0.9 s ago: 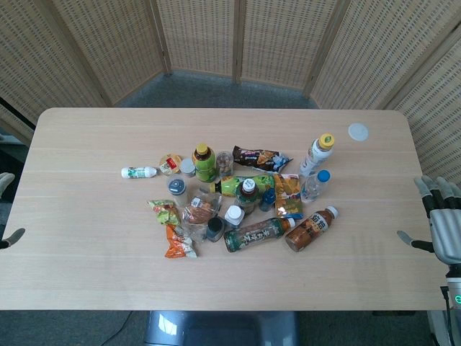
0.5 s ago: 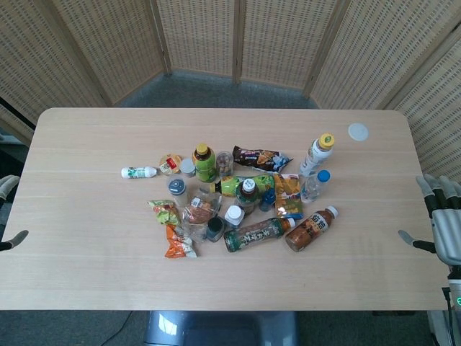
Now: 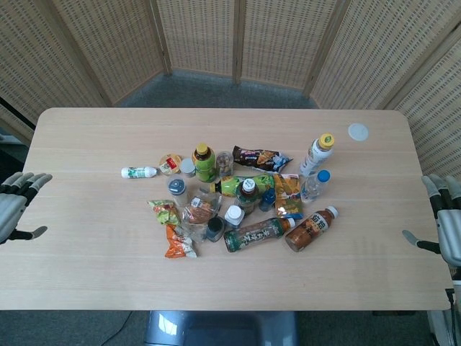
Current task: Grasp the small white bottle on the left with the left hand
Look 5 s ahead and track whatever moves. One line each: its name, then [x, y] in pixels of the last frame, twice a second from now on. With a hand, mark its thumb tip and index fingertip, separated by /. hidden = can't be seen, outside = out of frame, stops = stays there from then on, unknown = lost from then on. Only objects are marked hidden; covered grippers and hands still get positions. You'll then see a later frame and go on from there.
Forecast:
small white bottle: [139, 172] [139, 172] [139, 172] [139, 172] [139, 172] [138, 177] [137, 187] [138, 197] [139, 204] stops
left robot hand: [46, 228]/[51, 176] [86, 212]/[99, 168] [113, 205]/[125, 165] [133, 200]/[144, 164] [140, 202]/[149, 165] [137, 208]/[147, 172] [130, 211]/[141, 174] [131, 210]/[140, 172] [132, 213]/[140, 182] [134, 214]/[143, 189] [135, 215]/[144, 195]
right robot hand: [404, 231]/[424, 177] [416, 233]/[439, 179] [427, 234]/[453, 181] [438, 236]/[460, 183] [444, 240]/[460, 187] [444, 241]/[460, 188] [444, 241]/[460, 188] [444, 241]/[460, 189] [447, 243]/[460, 191] stops

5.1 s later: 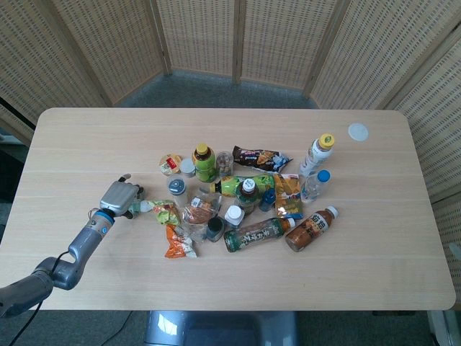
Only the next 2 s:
small white bottle: [139, 207] [139, 207] [133, 197] [118, 156] [96, 123]
left robot hand: [135, 216]/[144, 196] [135, 216]/[144, 197] [135, 205]/[138, 187] [123, 165]/[122, 144] [105, 133]/[99, 110]
right robot hand: [450, 244]/[460, 192] [453, 245]/[460, 192] [447, 245]/[460, 192] [434, 247]/[460, 194] [431, 247]/[460, 193]

